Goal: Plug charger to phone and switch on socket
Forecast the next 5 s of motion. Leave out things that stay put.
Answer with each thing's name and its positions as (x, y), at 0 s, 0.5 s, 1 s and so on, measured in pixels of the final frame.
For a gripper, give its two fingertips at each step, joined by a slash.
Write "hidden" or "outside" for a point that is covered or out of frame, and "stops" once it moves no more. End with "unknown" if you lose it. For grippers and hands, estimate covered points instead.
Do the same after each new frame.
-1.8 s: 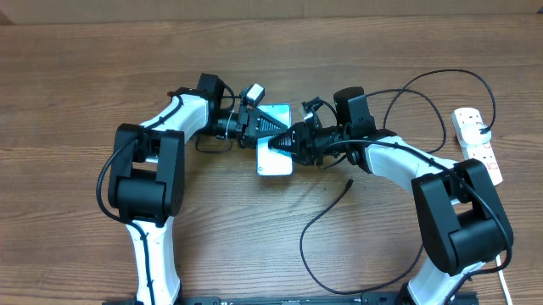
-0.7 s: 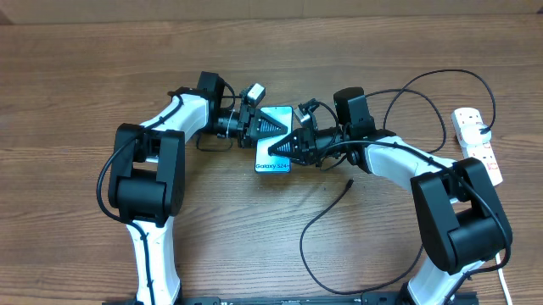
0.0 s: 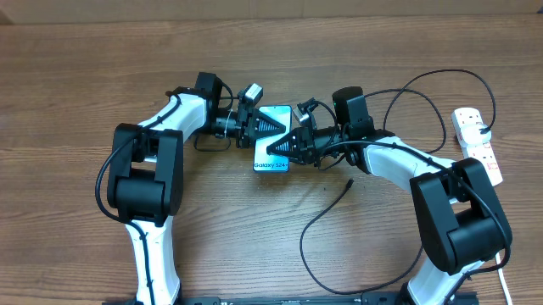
Galaxy smartphone: (272, 139) (271, 142) (270, 146) (266, 148) (263, 150) (263, 150) (263, 151) (263, 151) (263, 151) (264, 150) (258, 143)
robot's left gripper: (284, 132)/(285, 130) (283, 129)/(283, 129) (281, 139)/(281, 139) (273, 143)/(273, 143) (271, 145)/(271, 145) (270, 146)/(270, 146) (270, 147)/(270, 147) (270, 147)/(270, 147) (270, 147)/(270, 147) (271, 147)/(271, 147) (268, 136)/(268, 136)
robot's right gripper: (270, 152)/(270, 152) (269, 151)/(269, 151) (276, 134)/(288, 153) (320, 157)/(348, 180) (338, 177)/(366, 196) (329, 175)/(365, 196) (329, 173)/(364, 194) (329, 173)/(364, 194) (329, 173)/(364, 194) (329, 173)/(364, 194) (326, 162)/(360, 183)

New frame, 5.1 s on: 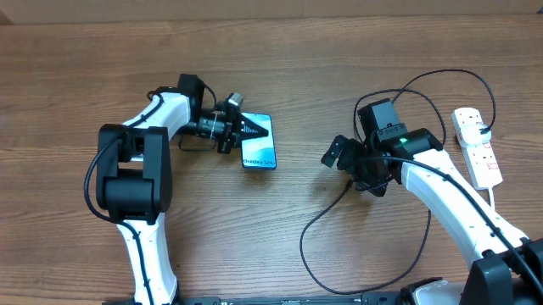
Galaxy smartphone: (257, 141) (257, 141) (257, 140) (257, 140) (257, 140) (257, 140) (257, 140) (257, 139) (259, 136) (261, 131) (261, 123)
black charger cable plug: (350, 184) (350, 184) hidden hidden hidden hidden hidden hidden (313, 187) (282, 191) (273, 179)
robot's left gripper: (266, 135)/(266, 135) (266, 134)/(266, 134) (266, 133)/(266, 133) (266, 133)/(266, 133) (266, 133)/(266, 133) (266, 133)/(266, 133) (266, 133)/(266, 133) (265, 134)/(265, 134) (268, 127)/(268, 127) (272, 119)/(272, 119) (272, 111)/(272, 111)
robot's right gripper: (325, 162)/(358, 182) (348, 178)/(360, 186) (341, 189)/(354, 196) (345, 188)/(355, 193) (348, 187)/(352, 189) (346, 189)/(352, 192) (345, 190)/(351, 193) (347, 194)/(347, 194) (311, 196)/(311, 196) (282, 204)/(282, 204) (272, 190)/(272, 190)

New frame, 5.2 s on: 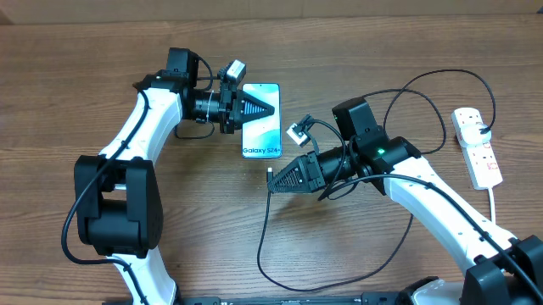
black charger cable plug: (270, 175) (268, 168) (267, 165) (266, 165) (265, 164) stops
robot's right gripper: (271, 188)/(271, 188) (269, 181)/(269, 181) (267, 177)/(267, 177) (266, 175)/(266, 175) (265, 175)/(265, 175) stops

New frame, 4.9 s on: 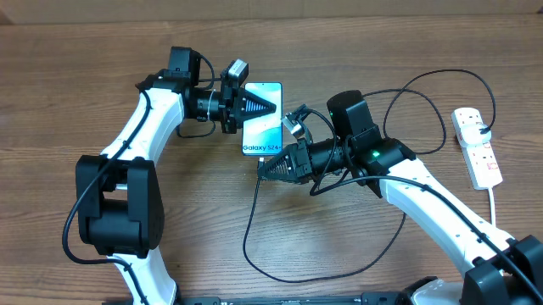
robot's right gripper: (261, 175)/(261, 175) (261, 176)/(261, 176) (261, 176)/(261, 176) (261, 175)/(261, 175) (261, 175)/(261, 175) (261, 173)/(261, 173) (261, 173)/(261, 173) (261, 172)/(261, 172) (264, 170)/(264, 170) (271, 163)/(271, 163) (273, 162)/(273, 162)

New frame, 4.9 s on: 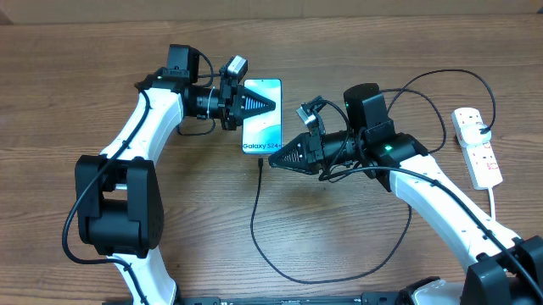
Galaxy smartphone: (262, 116) (233, 110) (204, 116) (198, 120) stops
robot's left gripper: (274, 107)/(274, 107) (246, 100)/(246, 100) (204, 109)/(204, 109) (202, 114)/(202, 114) stops
robot's right gripper: (272, 161)/(272, 161) (278, 173)/(295, 179) (255, 164)/(281, 163) (268, 181)/(278, 180) (270, 175)/(282, 175) (263, 183)/(282, 183) (259, 177)/(277, 177) (297, 183)/(318, 183) (327, 172)/(350, 178) (316, 177)/(328, 181) (316, 175)/(328, 179)

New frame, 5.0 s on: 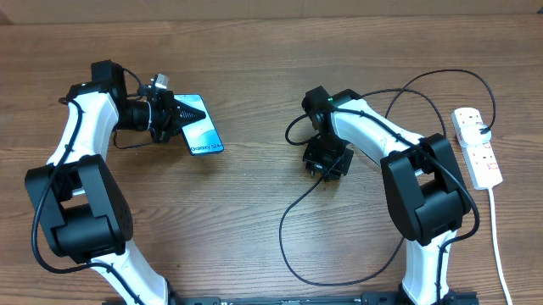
Galaxy smartphone: (198, 125) (198, 125) (198, 125) (203, 121) (212, 116) (221, 111) (232, 114) (232, 114) (232, 114) (229, 112) (226, 111)
black charger cable plug: hidden hidden hidden hidden hidden (267, 161) (258, 154) (245, 153) (240, 155) (236, 154) (232, 153)
robot's left gripper: (202, 117)/(203, 117) (202, 117)/(203, 117) (202, 117)/(202, 117) (202, 117)/(202, 117) (206, 105)/(206, 105) (227, 99)/(227, 99) (241, 103)/(241, 103) stops
robot's right gripper: (316, 175)/(328, 179) (321, 171)/(331, 174) (326, 170)/(328, 170) (324, 169)/(324, 169) (292, 175)/(292, 175) (271, 173)/(271, 173) (261, 167)/(261, 167) (248, 166)/(248, 166) (242, 166)/(242, 166) (239, 163)/(239, 163) (237, 163)/(237, 163)

